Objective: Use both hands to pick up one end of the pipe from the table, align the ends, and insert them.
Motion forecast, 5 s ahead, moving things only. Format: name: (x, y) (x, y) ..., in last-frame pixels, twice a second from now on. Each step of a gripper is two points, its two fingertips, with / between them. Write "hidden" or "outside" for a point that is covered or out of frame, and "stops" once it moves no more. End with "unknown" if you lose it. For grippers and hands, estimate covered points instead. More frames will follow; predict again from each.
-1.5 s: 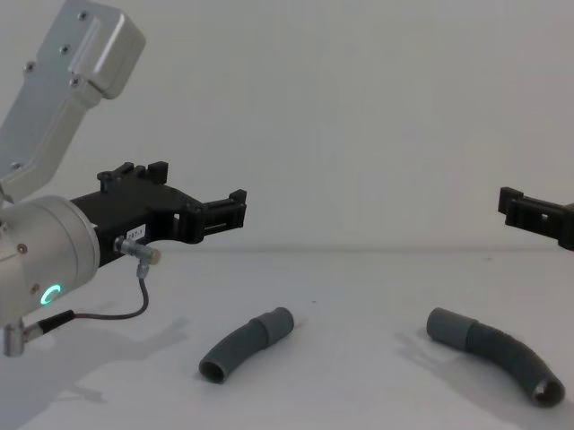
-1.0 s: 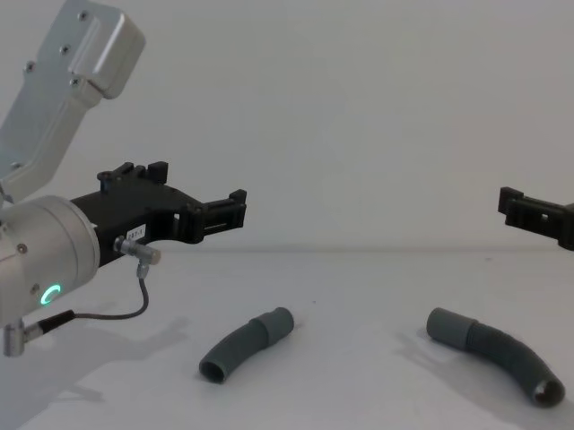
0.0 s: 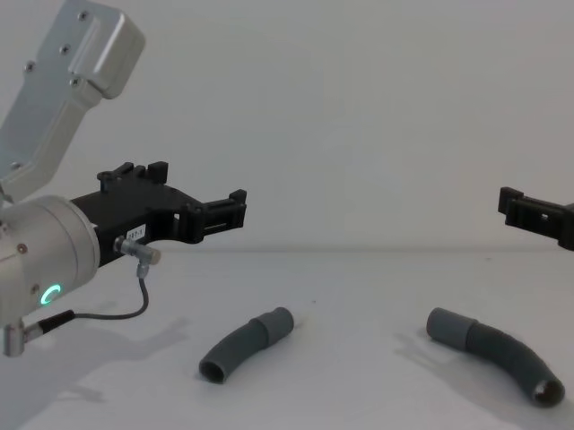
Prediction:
gray hose with white connector: (247, 341) (247, 341) (247, 341) (247, 341) (247, 341) (247, 341) (247, 341) (247, 341) (242, 337) (236, 333) (231, 328)
robot's left gripper: (167, 171)/(242, 200) (167, 171)/(242, 200) (170, 180)/(243, 212) (179, 204)/(246, 243) (192, 221)/(253, 265) (201, 246)/(257, 294) (213, 257)/(268, 303) (225, 271)/(280, 315) (226, 287)/(281, 328) (226, 294)/(280, 334) (238, 304)/(271, 329)

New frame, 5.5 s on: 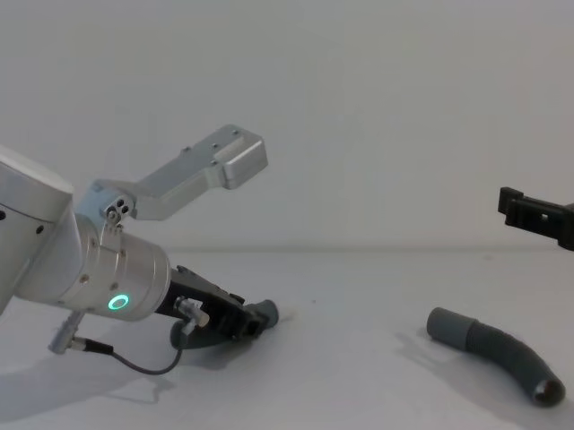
robot's right gripper: (506, 201)/outside (489, 231)/(567, 209) (470, 292)/(538, 259) (466, 298)/(528, 267) (465, 321)/(524, 290) (463, 343)/(520, 315) (461, 349)/(518, 323) (460, 355)/(517, 329) (460, 357)/(516, 331) (471, 352)/(505, 337) (482, 348)/(498, 340)

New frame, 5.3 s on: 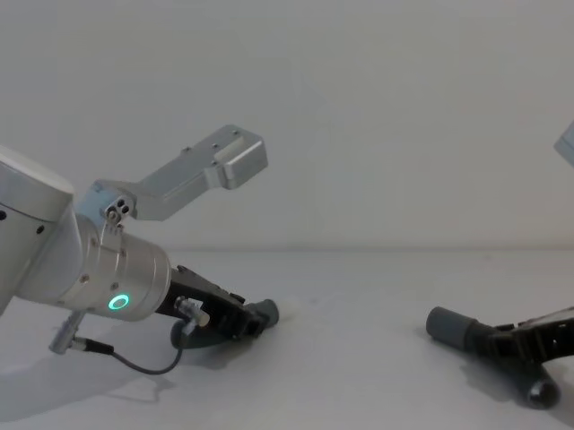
gray hose with white connector: (228, 326) (252, 286) (276, 245) (289, 218) (286, 216) (294, 219) (309, 219) (315, 219) stops
gray hose with wide socket: (496, 350) (505, 323) (515, 296) (528, 281) (540, 276) (529, 264) (504, 264) (496, 265) (498, 265) (502, 264) (505, 259)
robot's left gripper: (244, 310)/(264, 325) (264, 285)/(283, 301) (291, 222)/(308, 239) (306, 199)/(319, 220) (299, 200)/(306, 226) (311, 204)/(316, 230) (329, 202)/(334, 230) (334, 204)/(339, 231) stops
robot's right gripper: (482, 347)/(498, 340) (487, 321)/(503, 313) (503, 280)/(517, 269) (517, 285)/(526, 270) (540, 282)/(544, 263) (525, 265)/(528, 244) (490, 270)/(494, 249) (482, 270)/(487, 250) (489, 271)/(494, 252) (492, 269)/(498, 250) (493, 263)/(499, 244)

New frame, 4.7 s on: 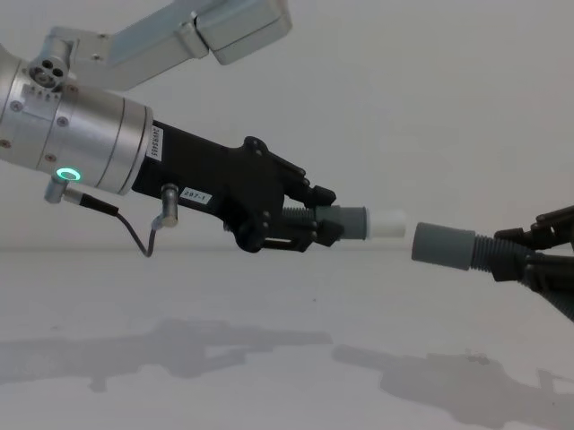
gray hose with white connector: (315, 221) (317, 222) (327, 223) (335, 223) (337, 224) (333, 226) (326, 228) (321, 229) (315, 226) (307, 221) (304, 218)
gray hose with wide socket: (504, 263) (506, 256) (507, 250) (509, 247) (509, 247) (506, 249) (502, 252) (497, 255) (495, 258) stops
robot's left gripper: (333, 207)/(338, 234) (336, 207)/(341, 235) (345, 208)/(351, 236) (355, 208)/(361, 236) (358, 209)/(364, 238) (355, 208)/(361, 237) (346, 212)/(352, 240) (342, 215)/(348, 244) (338, 209)/(344, 237) (327, 203)/(333, 230) (327, 201)/(333, 229)
robot's right gripper: (492, 267)/(498, 248) (493, 260)/(499, 242) (494, 253)/(500, 236) (497, 249)/(503, 231) (495, 248)/(501, 230) (493, 250)/(499, 232) (488, 254)/(493, 237) (481, 257)/(486, 239) (477, 262)/(483, 244) stops

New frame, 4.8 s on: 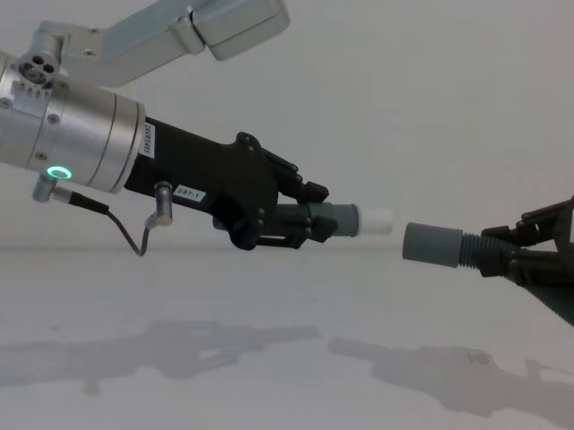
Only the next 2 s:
gray hose with white connector: (302, 219) (307, 218) (312, 220) (316, 221) (321, 218)
gray hose with wide socket: (494, 261) (495, 259) (496, 255) (495, 251) (491, 246)
robot's left gripper: (325, 202)/(331, 230) (331, 202)/(336, 230) (335, 204)/(340, 233) (337, 205)/(343, 234) (344, 200)/(351, 228)
robot's right gripper: (479, 263)/(485, 246) (480, 261)/(486, 244) (481, 258)/(487, 240) (482, 253)/(488, 235) (474, 248)/(480, 230)

